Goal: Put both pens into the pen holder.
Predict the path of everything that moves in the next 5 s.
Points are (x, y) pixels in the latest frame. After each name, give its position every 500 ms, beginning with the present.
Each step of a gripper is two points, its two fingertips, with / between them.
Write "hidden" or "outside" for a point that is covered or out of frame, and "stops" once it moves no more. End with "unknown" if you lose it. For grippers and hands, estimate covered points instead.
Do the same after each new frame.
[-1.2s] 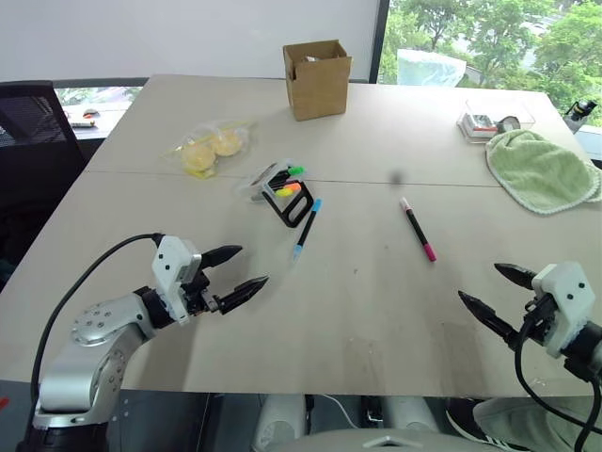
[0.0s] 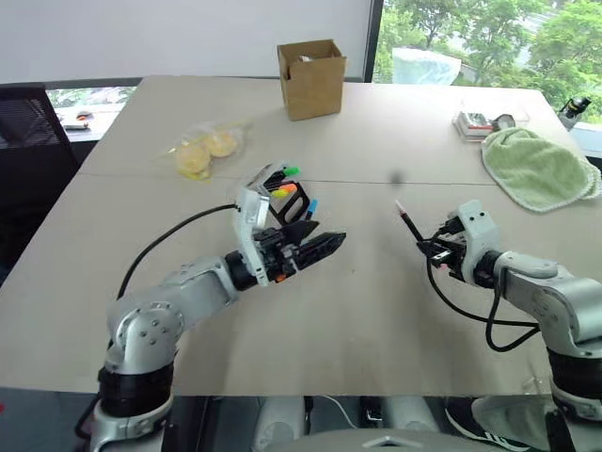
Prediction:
black pen with pink ends: (420, 234) (370, 231) (349, 229) (318, 188) (299, 143) hidden hidden hidden (277, 185) stops
black pen with blue ends: (307, 231) (307, 231) (307, 231) (307, 231) (307, 231) (307, 231) (307, 231) (307, 231) (306, 236) (301, 249) (293, 260)
left gripper: (320, 222)/(346, 234) (354, 201)/(361, 201) (347, 192)/(352, 194) (326, 156)/(332, 161) (313, 123)/(319, 134) (306, 152)/(311, 161) (312, 166)/(343, 198) (302, 227)/(335, 241) (295, 244)/(316, 252) (294, 253)/(300, 258) (299, 257)/(305, 263)
right gripper: (424, 240)/(417, 245) (377, 238)/(371, 244) (371, 239)/(361, 251) (385, 226)/(365, 254) (400, 214)/(377, 253) (401, 203)/(378, 251) (408, 208)/(382, 255) (411, 211)/(383, 256) (414, 234)/(390, 281) (420, 263)/(399, 314) (423, 260)/(401, 309)

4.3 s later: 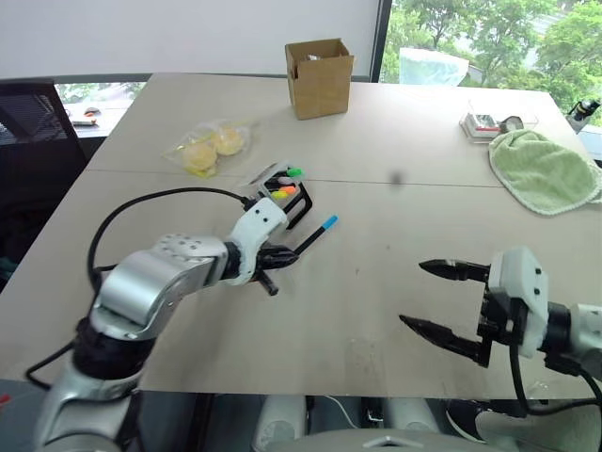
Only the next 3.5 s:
black pen with blue ends: (304, 245) (296, 256) (288, 267) (295, 238) (311, 187) (313, 163) (291, 175) (272, 181)
left gripper: (293, 251)/(298, 256) (297, 256)/(303, 261) (302, 260)/(308, 266) (314, 229)/(319, 235) (333, 176)/(337, 183) (336, 152)/(340, 161) (314, 169)/(322, 184) (308, 200)/(329, 233)
right gripper: (419, 265)/(399, 315) (422, 261)/(400, 311) (425, 258)/(401, 307) (420, 255)/(397, 303) (414, 247)/(392, 295) (414, 240)/(391, 289) (420, 226)/(395, 276) (435, 241)/(407, 280)

